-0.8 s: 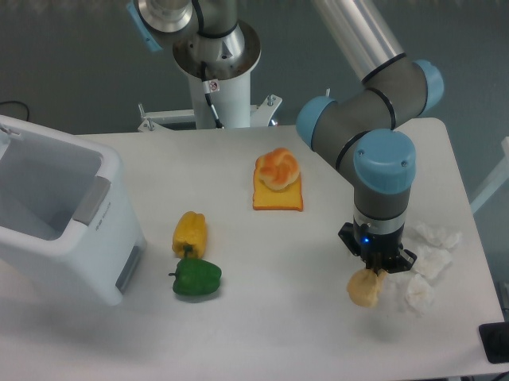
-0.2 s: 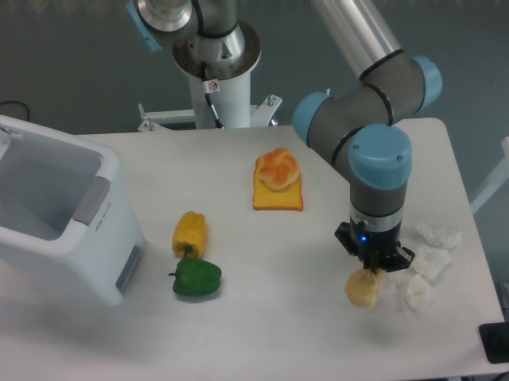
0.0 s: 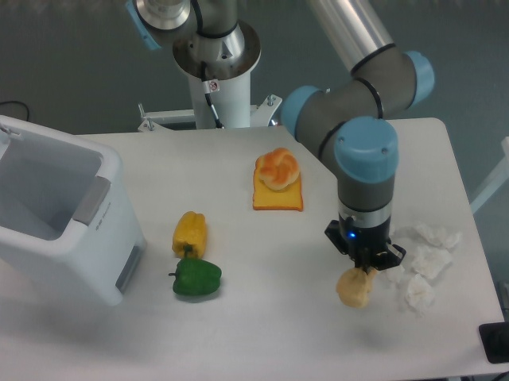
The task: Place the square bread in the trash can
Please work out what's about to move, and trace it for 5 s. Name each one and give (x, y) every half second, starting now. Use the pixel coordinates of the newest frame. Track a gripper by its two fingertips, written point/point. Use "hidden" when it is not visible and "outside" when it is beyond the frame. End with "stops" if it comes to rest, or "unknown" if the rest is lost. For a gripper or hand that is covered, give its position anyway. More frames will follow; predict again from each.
pale golden bread piece: (355, 287) (313, 279) (226, 251) (123, 209) (51, 181) (10, 164) (4, 159) (28, 178) (51, 197) hidden hidden
gripper: (372, 275)/(362, 270) (327, 263)/(317, 259) (234, 241)/(224, 237) (144, 202)/(133, 198) (63, 163)/(54, 158) (54, 174)/(18, 149) (42, 175)/(7, 146) (80, 204)/(43, 176) (103, 209)/(63, 183) (113, 210)/(71, 185) (89, 188)/(49, 163)

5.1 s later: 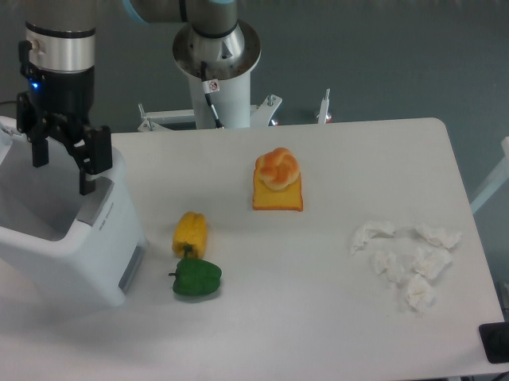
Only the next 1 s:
gripper: (86, 187)/(45, 161) (110, 200)/(69, 177) (228, 216)/(179, 199)

